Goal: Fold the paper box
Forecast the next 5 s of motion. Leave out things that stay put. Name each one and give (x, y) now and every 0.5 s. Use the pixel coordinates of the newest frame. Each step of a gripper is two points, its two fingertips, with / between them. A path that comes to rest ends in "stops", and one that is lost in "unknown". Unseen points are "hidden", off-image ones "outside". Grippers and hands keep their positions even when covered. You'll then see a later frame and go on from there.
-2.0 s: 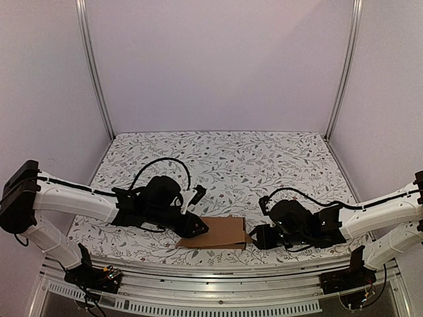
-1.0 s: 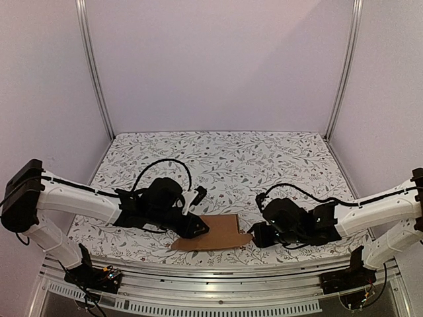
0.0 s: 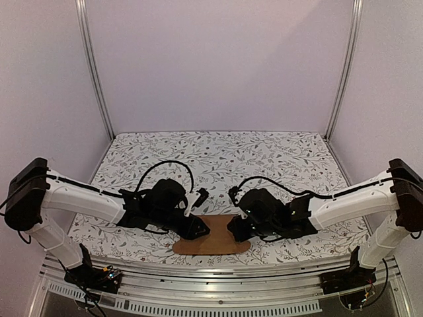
robot's left gripper: (204, 229)/(209, 232) (201, 221)/(207, 225) (166, 214)/(186, 219) (166, 229)/(183, 227) (179, 228)/(186, 227) (183, 225)/(185, 225) (184, 224)/(184, 224) (182, 223)/(182, 222) (179, 222)/(179, 222) stops
robot's right gripper: (228, 227)/(230, 226) (228, 230)/(228, 230) (227, 230)/(227, 230) (227, 230)/(227, 230) (229, 230)/(229, 230) (236, 221)/(245, 218) (239, 229)/(250, 228) (233, 231)/(245, 230) (235, 230)/(250, 229) (230, 227)/(247, 226) (228, 231)/(242, 230)

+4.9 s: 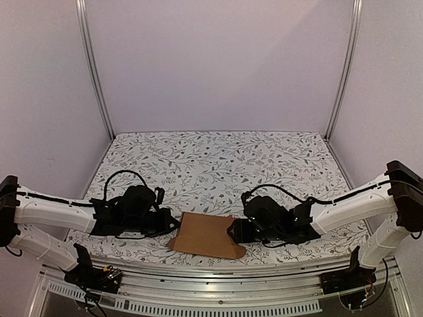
brown cardboard box: (207, 236) (208, 234) (207, 233) (207, 234) (209, 234) (209, 234) (209, 234) (209, 233) (206, 225) (203, 216) (196, 212)
robot's left gripper: (179, 225)/(179, 224) (180, 226)/(182, 226) (178, 227)/(184, 226) (172, 219)/(188, 216) (171, 227)/(189, 224) (183, 237)/(194, 227) (186, 234)/(192, 226) (186, 232)/(190, 225) (182, 223)/(184, 216) (179, 214)/(178, 206) (175, 211)/(172, 200)
robot's right gripper: (228, 230)/(242, 230) (227, 229)/(236, 229) (230, 225)/(233, 226) (232, 225)/(232, 225) (235, 224)/(236, 225) (236, 224)/(236, 224) (236, 225)/(236, 225) (235, 225)/(240, 226) (238, 212)/(256, 203) (249, 216)/(262, 187) (253, 239)/(254, 196)

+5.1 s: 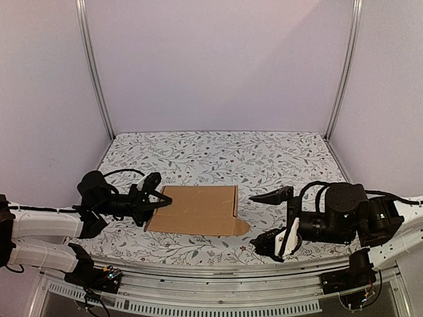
brown cardboard box: (195, 211) (191, 221) (190, 225) (190, 223) (194, 221) (206, 218) (204, 226) (199, 241) stops
robot's left gripper: (175, 213)/(171, 201) (171, 219)/(167, 208) (169, 222)/(165, 211) (168, 223)/(164, 213) (167, 221)/(161, 205) (146, 191)/(151, 185) (153, 195)/(164, 194) (160, 206)/(173, 211) (159, 218)/(168, 222) (161, 222)/(165, 223) (165, 222)/(165, 222)
robot's right gripper: (250, 240)/(250, 199) (234, 238)/(226, 211) (225, 235)/(216, 219) (223, 233)/(218, 220) (227, 232)/(225, 217) (235, 238)/(237, 219) (230, 247)/(231, 232) (224, 256)/(223, 243) (223, 256)/(223, 243) stops

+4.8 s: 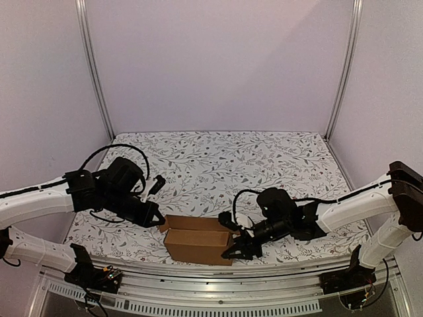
brown cardboard box: (199, 240) (200, 239) (200, 238) (200, 237) (200, 239) (200, 240) (198, 231) (196, 221) stops
robot's right gripper: (223, 255)/(223, 242) (221, 253)/(223, 240) (220, 252)/(224, 239) (220, 251)/(224, 238) (221, 249)/(231, 225) (242, 230)/(257, 206) (240, 236)/(253, 210) (239, 235)/(250, 215) (236, 223)/(246, 206) (231, 212)/(235, 203) (230, 212)/(233, 206)

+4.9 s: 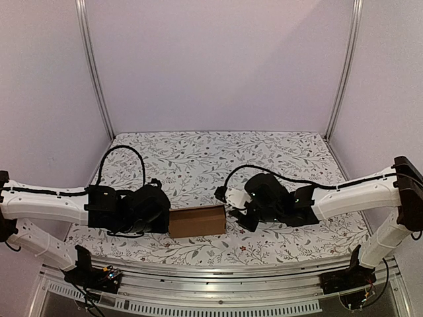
robot's right gripper: (230, 213)/(233, 207) (231, 208)/(231, 206) (230, 207)/(230, 207) (227, 201)/(227, 201) (228, 204)/(228, 204) (229, 210)/(229, 210) (231, 218)/(231, 218) stops

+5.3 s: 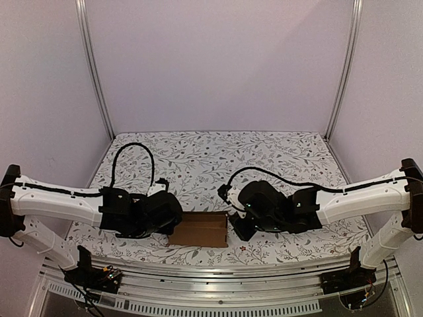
robot's right gripper: (229, 221)/(229, 221) (227, 219)/(227, 219) (227, 219)/(227, 219) (228, 218)/(228, 218) (228, 215)/(228, 215) (227, 214)/(228, 214) (228, 212)/(228, 212) (226, 212)/(226, 212) (225, 214)/(225, 214) stops

